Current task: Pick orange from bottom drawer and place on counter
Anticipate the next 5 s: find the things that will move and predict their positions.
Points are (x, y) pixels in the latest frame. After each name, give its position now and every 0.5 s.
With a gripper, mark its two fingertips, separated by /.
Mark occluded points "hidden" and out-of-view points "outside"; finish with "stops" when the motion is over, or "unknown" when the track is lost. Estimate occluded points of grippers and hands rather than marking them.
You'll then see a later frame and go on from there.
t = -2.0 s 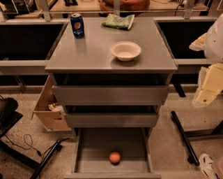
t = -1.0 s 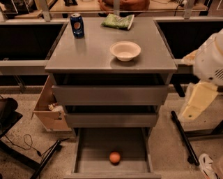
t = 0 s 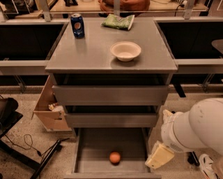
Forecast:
robot gripper: (147, 164)/(164, 111) (141, 167)/(159, 118) (136, 170)/(153, 125) (132, 169)/(150, 129) (133, 162)/(153, 126) (132, 160)/(151, 124) (132, 153)/(148, 121) (129, 157)/(144, 127) (125, 162)/(140, 134) (123, 162)/(137, 133) (118, 162)/(131, 134)

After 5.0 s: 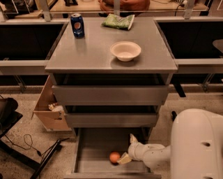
orange: (115, 157) (115, 157) (115, 157) (115, 157) (115, 157) (115, 156) (113, 154) (114, 147) (116, 137) (118, 128) (118, 118)
robot gripper: (118, 162)/(131, 134) (112, 166)/(124, 140) (109, 169)/(120, 143) (110, 166)/(118, 146) (110, 163)/(117, 148) (110, 161)/(115, 149) (109, 159)/(114, 146) (110, 154)/(114, 140) (112, 144)/(115, 129) (113, 135)/(116, 120) (113, 124)/(117, 109)

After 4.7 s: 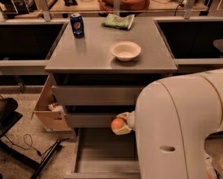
orange: (118, 125) (117, 114) (117, 103) (115, 81) (112, 66) (109, 51) (101, 40) (94, 35) (87, 36) (80, 37) (77, 42)
robot gripper: (114, 131)/(117, 117) (113, 121)/(116, 106) (111, 110)/(116, 95) (109, 89)/(113, 72) (107, 75)/(110, 56) (104, 60)/(107, 41) (95, 49)/(100, 30) (88, 44)/(93, 26) (82, 44)/(86, 27) (75, 45)/(79, 28) (72, 50)/(76, 33)

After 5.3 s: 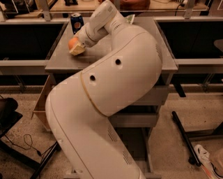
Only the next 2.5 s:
robot gripper: (70, 53)/(74, 36) (71, 53)/(76, 36) (71, 55)/(76, 36) (72, 60)/(78, 30) (71, 58)/(76, 23) (75, 45)/(81, 11)

